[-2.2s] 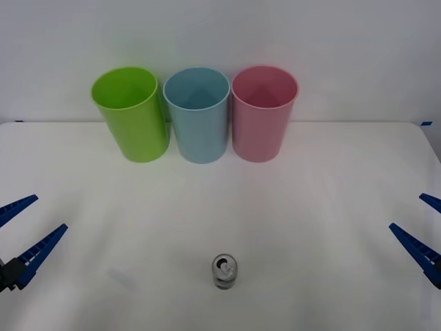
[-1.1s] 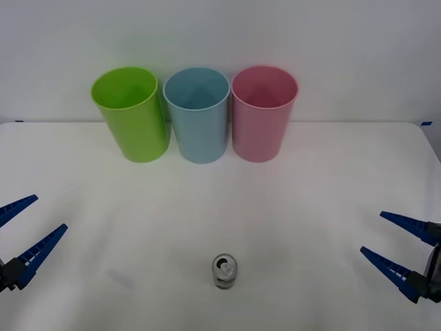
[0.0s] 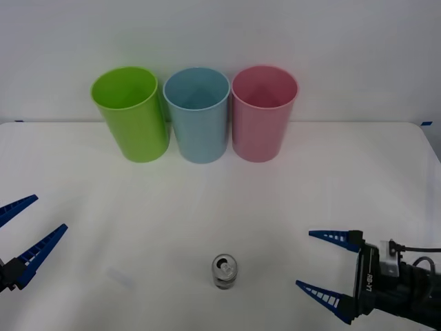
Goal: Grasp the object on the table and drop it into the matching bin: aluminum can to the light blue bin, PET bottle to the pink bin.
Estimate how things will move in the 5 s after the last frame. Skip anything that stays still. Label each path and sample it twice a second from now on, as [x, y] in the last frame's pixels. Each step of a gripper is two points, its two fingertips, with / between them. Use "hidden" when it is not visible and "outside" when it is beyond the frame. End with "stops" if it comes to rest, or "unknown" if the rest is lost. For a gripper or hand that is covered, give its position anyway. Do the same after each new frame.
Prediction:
aluminum can: [225, 272] [225, 272] [225, 272] [225, 272] [225, 272] [225, 272] [224, 272] [223, 273] [234, 257] [247, 237] [255, 197]
robot's right gripper: [300, 279]/[312, 234] [270, 285]/[281, 238] [242, 290]/[255, 243] [225, 293]/[239, 246] [214, 297]/[228, 250] [207, 298]/[222, 251] [209, 289]/[220, 257] [214, 273]/[214, 271] [219, 257]/[220, 255] [231, 234]/[232, 232] [240, 191]/[242, 189]

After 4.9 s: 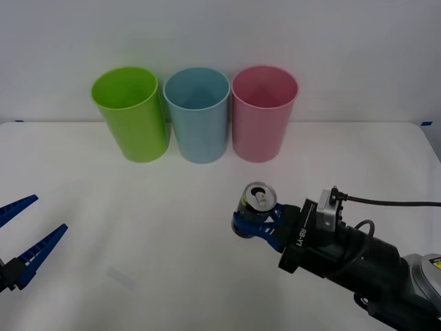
aluminum can: [254, 210] [258, 161] [248, 114] [220, 85] [204, 66] [199, 55] [201, 52] [199, 91] hidden hidden hidden
robot's right gripper: [237, 204]/[238, 202] [242, 153]/[243, 151] [231, 104]/[233, 103] [206, 75]/[208, 74] [193, 55]/[195, 55] [186, 46]/[188, 46] [193, 45]/[195, 45] [184, 48]/[204, 43] [171, 53]/[212, 43] [169, 68]/[210, 53] [185, 100]/[225, 78]

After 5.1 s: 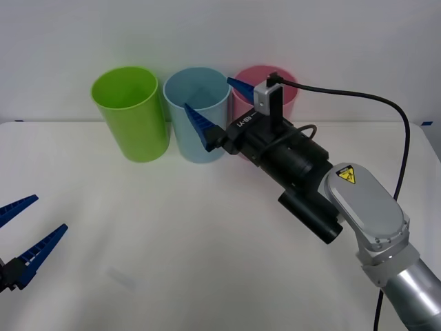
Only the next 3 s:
robot's right gripper: [188, 104]/[227, 81] [218, 142]/[255, 112] [254, 181]/[284, 146] [283, 209]/[309, 169] [309, 226]/[336, 185] [332, 242]/[361, 202] [349, 259]/[379, 221]

